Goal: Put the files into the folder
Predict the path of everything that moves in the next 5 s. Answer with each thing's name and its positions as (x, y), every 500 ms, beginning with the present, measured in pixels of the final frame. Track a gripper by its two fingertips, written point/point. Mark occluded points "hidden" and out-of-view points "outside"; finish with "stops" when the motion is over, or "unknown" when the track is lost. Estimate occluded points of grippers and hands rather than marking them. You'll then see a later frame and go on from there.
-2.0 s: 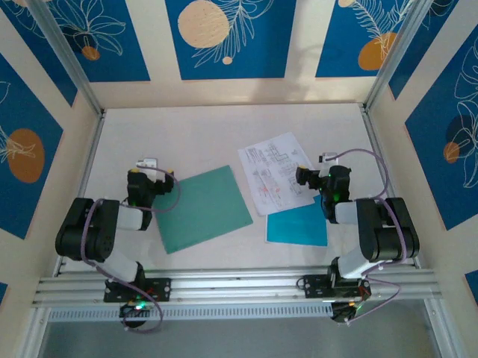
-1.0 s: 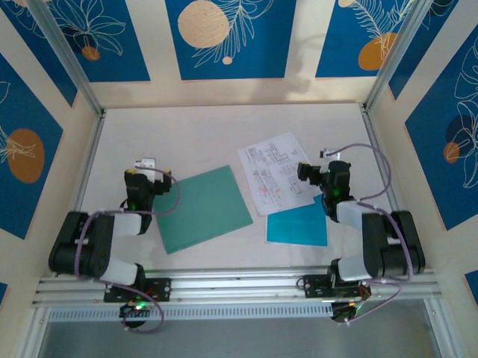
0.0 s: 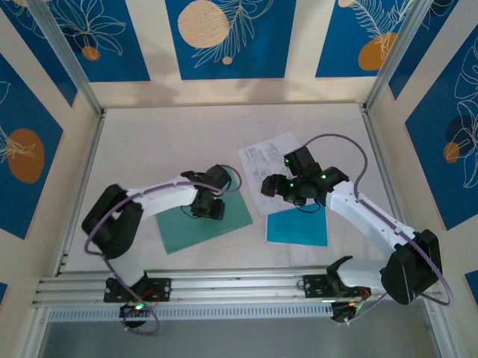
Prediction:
green folder: (199, 208) (193, 189) (193, 174) stops
robot's left gripper: (205, 213)/(217, 215) (199, 191)/(204, 188) (197, 177)/(203, 167) (177, 194)/(186, 181) (170, 206)/(181, 194) (169, 211)/(180, 199) (169, 213)/(180, 201) (169, 212)/(180, 201) (165, 204)/(177, 192) (163, 200)/(174, 188) (162, 201)/(173, 189)
robot's right gripper: (266, 190)/(286, 195) (265, 195)/(283, 201) (243, 188)/(258, 196) (218, 173)/(232, 182) (215, 169)/(228, 178) stops

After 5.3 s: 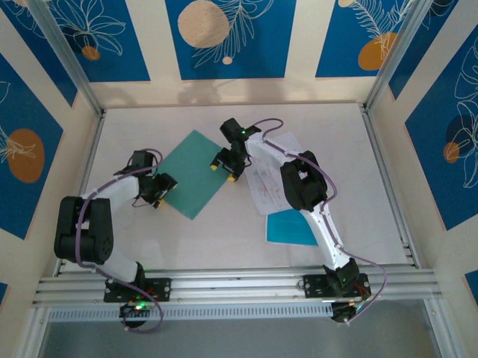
robot's left gripper: (163, 199)/(173, 187) (162, 200)/(172, 187) (163, 203)/(173, 190) (169, 195)/(177, 184) (172, 188)/(176, 181) (175, 179)/(175, 179) (175, 182)/(175, 182) (171, 199)/(176, 186) (186, 181)/(207, 182) (194, 185)/(204, 192) (193, 182)/(193, 182)
robot's right gripper: (216, 170)/(228, 178) (216, 170)/(229, 178) (216, 170)/(229, 178) (216, 170)/(229, 178) (217, 169)/(230, 177) (216, 167)/(228, 176) (217, 166)/(224, 173) (218, 163)/(218, 163) (218, 161)/(218, 162) (219, 162)/(219, 163) (216, 145)/(233, 159)

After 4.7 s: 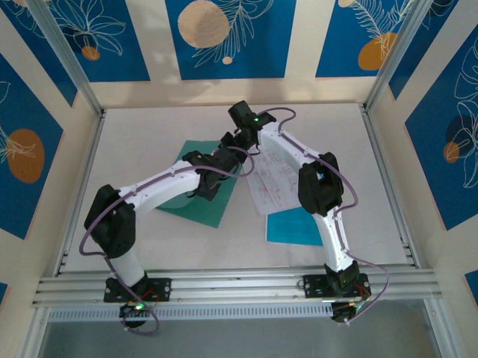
green folder: (199, 182) (193, 182) (186, 181) (182, 183) (181, 189) (181, 189) (183, 190) (186, 192) (190, 196) (195, 197) (199, 197)
white printed sheet with red marks: (276, 175) (276, 175) (276, 175) (276, 175) (276, 175) (276, 175) (276, 175) (275, 174) (274, 169) (272, 166) (272, 164)
white printed sheet: (282, 171) (282, 171) (282, 171) (282, 171) (282, 171) (282, 171) (282, 171) (282, 169) (280, 165) (278, 162) (277, 161)
blue notebook: (296, 207) (296, 207) (296, 207) (296, 207) (296, 207) (296, 207) (295, 207) (293, 202) (289, 194) (286, 190) (285, 189)
robot's left gripper: (199, 186)/(199, 187) (184, 178)/(184, 178) (161, 178)/(166, 177) (110, 176)/(129, 165) (179, 171)/(192, 168) (218, 180)/(229, 180) (228, 195)/(236, 197) (234, 204)/(242, 205) (238, 206)/(245, 208) (245, 206)/(252, 208) (236, 191)/(252, 194)
robot's right gripper: (217, 160)/(220, 162) (229, 144)/(245, 158) (215, 189)/(224, 195) (226, 192)/(234, 197) (235, 178)/(245, 186) (291, 203)/(298, 212) (301, 216)/(306, 223) (300, 216)/(303, 222) (296, 206)/(300, 211) (290, 203)/(294, 207) (291, 202)/(295, 206)

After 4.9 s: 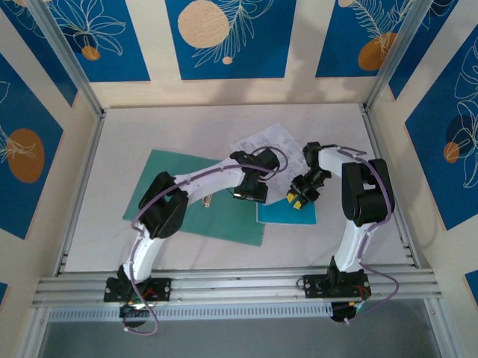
green folder: (199, 197) (199, 197) (200, 197) (209, 197) (229, 196) (244, 195) (246, 194) stops
white printed sheet with red marks: (272, 164) (272, 164) (272, 164) (274, 162) (280, 158) (284, 156) (285, 159) stops
white printed sheet: (277, 161) (277, 161) (277, 161) (279, 159) (284, 155) (288, 153) (288, 156) stops
blue notebook: (285, 189) (285, 189) (285, 189) (288, 186) (298, 178) (304, 175) (303, 182) (302, 185) stops
robot's left gripper: (245, 197)/(259, 200) (187, 194)/(204, 194) (203, 196)/(213, 197) (218, 197)/(224, 198) (241, 196)/(246, 195) (248, 195)/(253, 193) (250, 194)/(254, 193) (250, 194)/(258, 191) (268, 182)/(279, 174) (277, 181)/(286, 173) (280, 182)/(286, 177)
robot's right gripper: (291, 202)/(295, 206) (287, 198)/(293, 203) (287, 202)/(293, 207) (295, 201)/(301, 206) (302, 199)/(307, 205) (309, 190)/(314, 195) (295, 207)/(300, 211) (287, 206)/(292, 211) (306, 178)/(311, 185) (310, 171)/(314, 176) (308, 180)/(311, 185)

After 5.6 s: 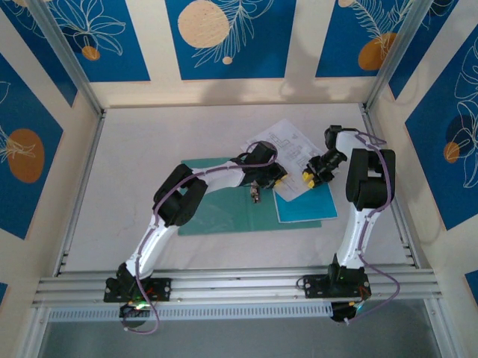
white printed sheet with red marks: (285, 160) (284, 162) (283, 164) (278, 166) (263, 171) (248, 178) (241, 182) (238, 184) stops
robot's left gripper: (282, 181)/(286, 177) (280, 183)/(284, 179) (278, 183)/(282, 179) (279, 182)/(279, 182) (259, 176)/(259, 176) (223, 196)/(223, 196) (215, 198)/(215, 198) (215, 198)/(215, 198) (215, 199)/(215, 199) stops
robot's right gripper: (305, 181)/(308, 186) (304, 169)/(307, 173) (295, 181)/(299, 185) (293, 168)/(302, 178) (296, 161)/(307, 174) (276, 174)/(288, 185) (260, 176)/(271, 184) (253, 181)/(265, 188) (248, 182)/(259, 189) (245, 187)/(255, 194) (244, 199)/(251, 202)

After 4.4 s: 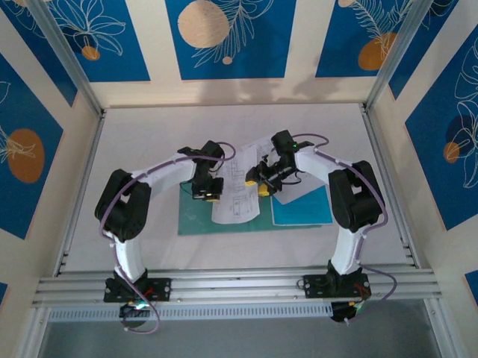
white printed sheet with red marks: (236, 185) (236, 186) (237, 187) (241, 183) (253, 170) (252, 173) (250, 175) (246, 180) (239, 181) (231, 184) (221, 187)
robot's left gripper: (215, 199)/(215, 199) (215, 202)/(215, 202) (215, 202)/(215, 202) (215, 202)/(215, 202) (194, 204)/(200, 203) (176, 225)/(176, 225) (177, 225)/(177, 225) (176, 227)/(176, 227) (173, 233)/(173, 233) stops
robot's right gripper: (246, 185)/(255, 192) (243, 197)/(251, 201) (252, 204)/(258, 206) (255, 203)/(256, 204) (272, 188)/(273, 188) (269, 191)/(270, 191) (265, 197)/(266, 197) (261, 201)/(261, 201) (255, 202)/(256, 202) (246, 202)/(246, 202) (240, 206)/(240, 206)

